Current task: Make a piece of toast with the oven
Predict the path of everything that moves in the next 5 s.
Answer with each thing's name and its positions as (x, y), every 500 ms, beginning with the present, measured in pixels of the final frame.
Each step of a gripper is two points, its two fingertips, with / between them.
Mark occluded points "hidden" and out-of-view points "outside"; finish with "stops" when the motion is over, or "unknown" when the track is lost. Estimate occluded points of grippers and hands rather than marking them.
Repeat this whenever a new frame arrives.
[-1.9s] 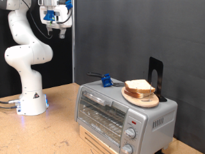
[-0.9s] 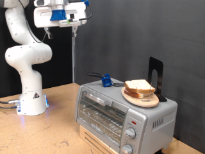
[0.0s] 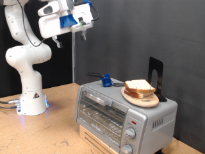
glass oven door with grey handle: (101, 116) (101, 116) (101, 116) (101, 116) (101, 116) (100, 116) (100, 116) (100, 116) (100, 116) (98, 118) (96, 119)
gripper: (62, 47)/(82, 41) (65, 67)/(83, 61) (68, 77)/(86, 70) (68, 82)/(85, 75) (68, 93)/(86, 87) (69, 98)/(87, 91) (63, 99)/(80, 91) (63, 95)/(81, 87) (70, 95)/(88, 88) (68, 101)/(86, 95) (57, 104)/(76, 98)

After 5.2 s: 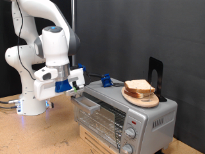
glass oven door with grey handle: (95, 120) (100, 117) (101, 116) (101, 116) (100, 116) (99, 117) (98, 118) (96, 118) (95, 119) (97, 118) (100, 117)
gripper: (53, 107)/(72, 101) (48, 113)/(68, 107) (61, 102)/(81, 94) (69, 103)/(88, 96) (79, 100)/(97, 92) (72, 105)/(90, 99) (65, 111)/(83, 105) (60, 112)/(79, 106) (57, 114)/(76, 108) (64, 110)/(83, 105) (71, 108)/(89, 102)

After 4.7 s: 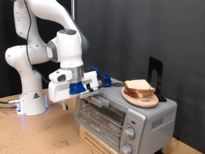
gripper: (68, 109)/(86, 103) (73, 107)/(91, 102) (78, 104)/(95, 97) (75, 99)/(93, 93) (67, 101)/(85, 96) (56, 103)/(74, 98) (51, 105)/(70, 100) (67, 96)/(84, 89) (69, 94)/(86, 88) (61, 98)/(79, 93) (50, 105)/(69, 101)

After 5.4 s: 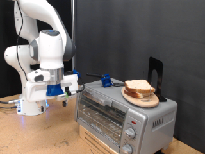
glass oven door with grey handle: (101, 116) (101, 116) (101, 116) (100, 116) (95, 121) (90, 126) (86, 131) (84, 136) (81, 142) (80, 147) (80, 147)
gripper: (43, 110)/(63, 106) (58, 104)/(77, 97) (75, 93)/(92, 87) (72, 96)/(89, 91) (58, 101)/(77, 97) (45, 109)/(66, 106) (39, 115)/(60, 112) (33, 124)/(55, 122) (29, 135)/(51, 133) (32, 146)/(54, 145) (40, 146)/(61, 143)

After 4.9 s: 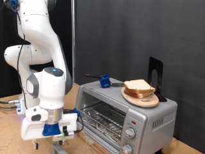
gripper: (38, 148)/(59, 145) (45, 134)/(65, 129) (49, 129)/(67, 119) (49, 117)/(65, 105) (46, 114)/(59, 98) (34, 108)/(48, 91) (28, 107)/(43, 90) (41, 91)/(53, 74) (49, 80)/(60, 64) (64, 61)/(71, 49) (70, 58)/(76, 48)

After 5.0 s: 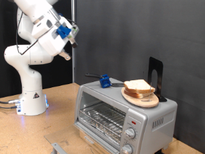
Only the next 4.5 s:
gripper: (70, 58)/(76, 48) (89, 52)/(91, 46) (92, 46)/(94, 42) (92, 53)/(94, 48) (98, 68)/(98, 64) (102, 72)/(101, 68) (102, 79)/(101, 74) (103, 82)/(102, 76) (104, 84)/(103, 78) (105, 85)/(103, 79)

